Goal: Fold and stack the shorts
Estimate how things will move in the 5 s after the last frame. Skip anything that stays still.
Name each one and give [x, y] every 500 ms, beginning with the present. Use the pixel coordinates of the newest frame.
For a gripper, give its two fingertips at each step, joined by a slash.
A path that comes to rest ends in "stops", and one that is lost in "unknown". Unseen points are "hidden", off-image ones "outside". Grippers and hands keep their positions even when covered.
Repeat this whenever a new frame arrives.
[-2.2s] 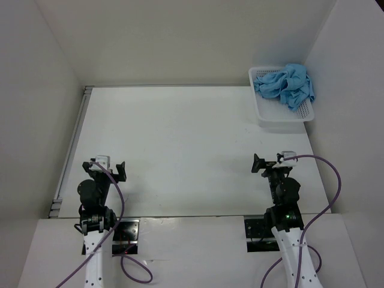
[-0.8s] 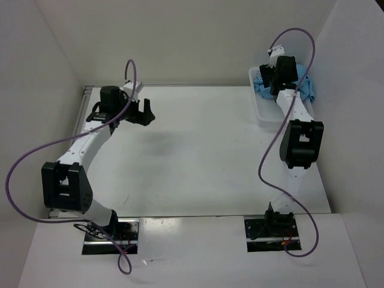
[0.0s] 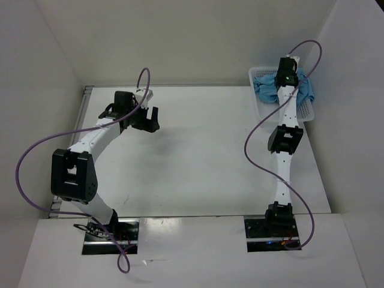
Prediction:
blue shorts with white drawstring: [286, 88] [278, 83] [242, 81] [187, 127] [182, 138] [182, 138] [182, 139] [185, 138] [192, 133] [193, 131] [197, 120]
robot's left gripper: [144, 122]/[159, 127] [138, 121]/[155, 127] [132, 125]/[150, 133] [114, 125]/[134, 130] [117, 129]/[136, 134] [124, 137]/[141, 142] [126, 142]/[142, 147] [135, 149]/[150, 154] [168, 150]/[181, 160] [179, 152]/[192, 164] [185, 149]/[185, 149]
robot's right gripper: [288, 89]/[289, 89] [288, 54]/[290, 54] [225, 28]/[228, 28] [192, 74]/[214, 68] [226, 154]/[244, 141] [186, 147]/[197, 132] [187, 147]/[190, 143] [180, 115]/[180, 115] [221, 122]/[221, 122] [236, 119]/[236, 119] [236, 113]/[236, 113]

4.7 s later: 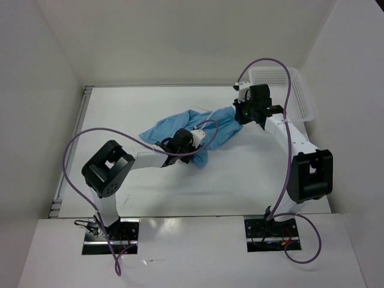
blue shorts with white drawstring: [193, 130] [201, 112] [184, 135] [184, 136] [184, 136] [183, 131] [186, 127] stops
robot's left gripper: [188, 152]/[191, 155] [158, 107]/[158, 107] [146, 146]/[157, 152] [133, 159]/[149, 166] [146, 177]/[151, 180] [147, 155]/[147, 155] [158, 154]/[172, 164] [162, 150]/[175, 160] [167, 153]/[177, 161] [172, 154]/[178, 158] [171, 157]/[173, 159]
robot's right gripper: [236, 118]/[236, 118] [236, 86]/[236, 86] [219, 128]/[229, 120] [223, 143]/[233, 135] [219, 150]/[229, 145] [223, 148]/[223, 148] [226, 141]/[226, 141] stops

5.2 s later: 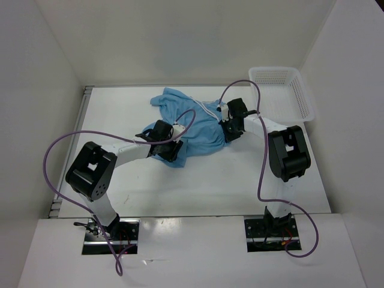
blue shorts with white drawstring: [188, 126] [188, 126] [183, 116] [181, 118] [186, 114] [189, 79] [188, 144] [190, 149] stops
robot's left gripper: [170, 154]/[176, 159] [173, 156]/[173, 156] [169, 149]/[169, 149] [124, 120]/[124, 120] [131, 116]/[131, 116] [111, 90]/[111, 90] [131, 172]/[131, 172] [126, 183]/[138, 188] [135, 160]/[143, 162] [142, 161]/[147, 163] [145, 161]/[146, 161]
robot's right gripper: [226, 141]/[226, 141] [226, 141]/[226, 141] [227, 138]/[227, 138] [233, 118]/[233, 118] [225, 84]/[225, 84] [230, 77]/[230, 77] [233, 165]/[233, 165] [243, 174]/[246, 168] [238, 164]/[241, 158] stops

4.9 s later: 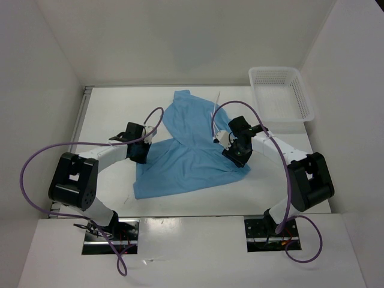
robot's left gripper: [145, 161]/[146, 161] [145, 159]/[145, 160] [144, 159]/[144, 159] [135, 135]/[135, 135] [128, 130]/[139, 132] [132, 158]/[146, 164] [133, 188]/[142, 193] [139, 188]/[139, 188] [133, 187]/[141, 193] [148, 118]/[163, 123] [156, 122]/[168, 125]
robot's right gripper: [238, 166]/[241, 161] [240, 172]/[242, 167] [240, 171]/[243, 167] [243, 175]/[244, 172] [234, 166]/[241, 156] [238, 164]/[251, 155] [237, 178]/[243, 170] [241, 175]/[241, 175] [241, 173]/[249, 159] [224, 121]/[236, 112] [223, 124]/[236, 117]

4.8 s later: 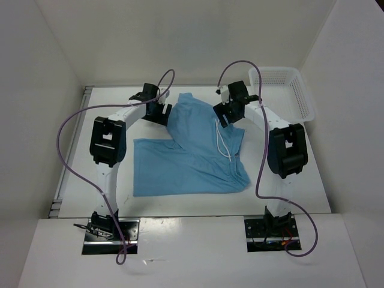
blue shorts with white drawstring: [193, 153] [193, 153] [192, 154] [190, 156] [190, 157] [190, 157] [189, 151] [185, 160] stops
robot's left gripper: [153, 121]/[167, 125] [167, 124]/[167, 124] [149, 142]/[160, 147] [146, 96]/[160, 99] [161, 108]/[174, 112] [169, 109]/[169, 109] [164, 91]/[164, 91] [150, 152]/[158, 155] [135, 120]/[145, 122] [145, 139]/[148, 139] [148, 126]/[148, 126]
robot's right gripper: [222, 125]/[235, 118] [227, 123]/[235, 119] [229, 126]/[235, 123] [231, 125]/[243, 119] [231, 135]/[242, 129] [236, 133]/[236, 133] [230, 119]/[230, 119] [220, 152]/[220, 152] [222, 153]/[223, 153] [222, 152]/[222, 152] [221, 140]/[221, 140]

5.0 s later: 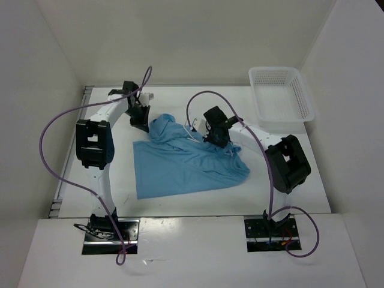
blue shorts with white drawstring: [185, 161] [187, 141] [187, 161] [187, 175] [186, 174] [183, 165] [181, 137] [180, 122] [180, 124] [179, 131] [179, 135]
robot's left gripper: [148, 131]/[148, 131] [133, 99]/[133, 99] [136, 180]/[136, 180] [133, 157]/[133, 157] [145, 177]/[145, 177] [143, 168]/[143, 168] [136, 109]/[136, 109] [123, 91]/[123, 91] [128, 94]/[128, 94] [129, 142]/[129, 142] [124, 118]/[124, 118]
robot's right gripper: [221, 143]/[221, 143] [234, 109]/[235, 109] [238, 157]/[238, 156] [233, 151]/[233, 151] [227, 165]/[227, 165] [220, 146]/[220, 145] [213, 118]/[214, 118] [218, 97]/[219, 96] [224, 93]/[224, 93] [223, 127]/[223, 126] [223, 127]/[223, 126]

